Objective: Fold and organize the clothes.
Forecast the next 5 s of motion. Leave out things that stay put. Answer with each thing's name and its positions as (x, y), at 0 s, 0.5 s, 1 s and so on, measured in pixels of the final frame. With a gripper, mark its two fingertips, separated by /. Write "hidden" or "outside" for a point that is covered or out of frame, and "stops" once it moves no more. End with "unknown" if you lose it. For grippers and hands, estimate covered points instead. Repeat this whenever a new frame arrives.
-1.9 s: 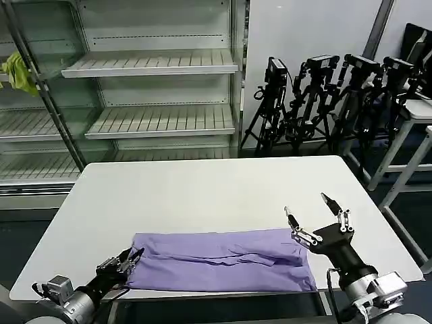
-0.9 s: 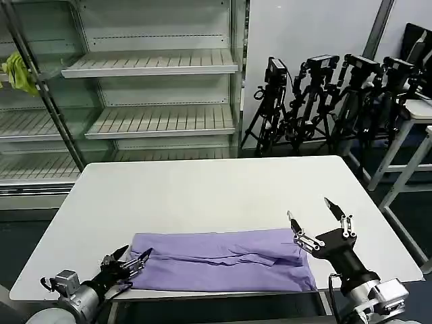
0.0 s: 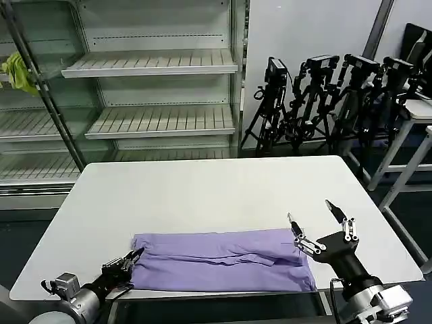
purple shirt: (221, 261) (218, 261) (205, 259) (174, 255) (162, 253) (178, 254) (190, 253) (196, 252) (198, 253) stops
robot's left gripper: (140, 246)/(141, 246) (141, 246)/(142, 246) (124, 238)/(125, 238) (84, 232)/(85, 232) (88, 223)/(89, 223) (143, 225)/(144, 225) (178, 219)/(180, 219) (196, 218)/(197, 218) (208, 225)/(209, 226) (213, 225)/(215, 226) (208, 221)/(228, 226)
robot's right gripper: (294, 213)/(325, 201) (294, 213)/(326, 201) (293, 212)/(325, 200) (291, 210)/(322, 199) (294, 207)/(324, 196) (297, 214)/(326, 204) (299, 223)/(328, 213) (300, 225)/(330, 215) (299, 228)/(330, 217) (300, 231)/(331, 220) (299, 233)/(330, 223)

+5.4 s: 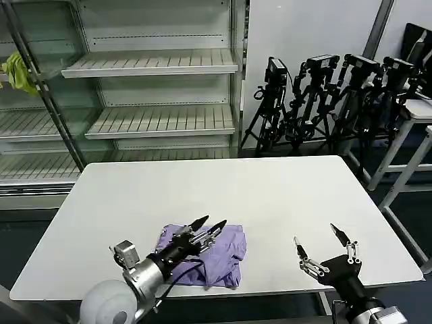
purple shirt: (200, 255) (199, 255) (199, 255) (199, 255) (198, 255) (198, 255) (174, 251) (124, 238) (97, 232) (90, 236) (93, 237)
robot's left gripper: (203, 215)/(223, 219) (163, 222)/(183, 224) (152, 240)/(172, 240) (158, 247)/(171, 248) (165, 248)/(167, 248) (164, 245)/(165, 245) (140, 244)/(142, 244) (86, 222)/(88, 222) (25, 191)/(28, 191) (38, 192)/(41, 193) (118, 230)/(120, 231)
robot's right gripper: (299, 236)/(329, 225) (296, 226)/(326, 214) (293, 217)/(324, 204) (291, 214)/(323, 202) (291, 214)/(323, 202) (290, 213)/(322, 200) (288, 210)/(321, 197) (288, 203)/(320, 191) (290, 196)/(321, 186) (291, 197)/(322, 187) (296, 201)/(328, 191)

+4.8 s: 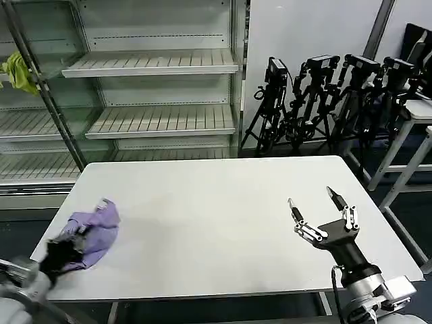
purple shirt: (86, 238) (107, 236) (136, 233) (164, 228) (191, 233) (212, 244) (219, 250) (219, 250) (219, 250) (220, 249) (225, 246)
robot's left gripper: (92, 223)/(94, 224) (137, 228)/(139, 229) (160, 222)/(162, 223) (174, 205)/(195, 210) (188, 195)/(209, 201) (197, 196)/(219, 204) (182, 192)/(205, 200) (163, 194)/(186, 201) (155, 196)/(179, 203) stops
robot's right gripper: (295, 199)/(327, 189) (295, 207)/(327, 197) (292, 221)/(322, 211) (294, 229)/(323, 219) (294, 231)/(322, 222) (295, 233)/(322, 223) (275, 254)/(301, 247) (254, 273)/(279, 268) (258, 273)/(258, 273) (262, 267)/(262, 267) (271, 246)/(271, 246)

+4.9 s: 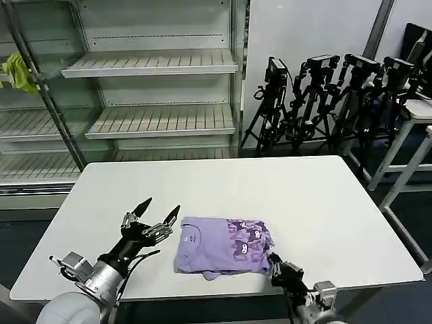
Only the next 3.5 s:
purple shirt: (223, 246) (231, 243) stops
robot's left gripper: (152, 198)/(176, 204) (154, 198)/(177, 204) (155, 197)/(179, 203) (139, 183)/(165, 188) (112, 160)/(143, 168) (99, 152)/(133, 162) (92, 149)/(127, 157) (90, 150)/(124, 157)
robot's right gripper: (269, 250)/(269, 250) (266, 235)/(288, 231) (271, 236)/(294, 231) (296, 206)/(325, 200) (341, 171)/(378, 165) (356, 160)/(399, 153) (360, 156)/(403, 150) (357, 158)/(399, 152)

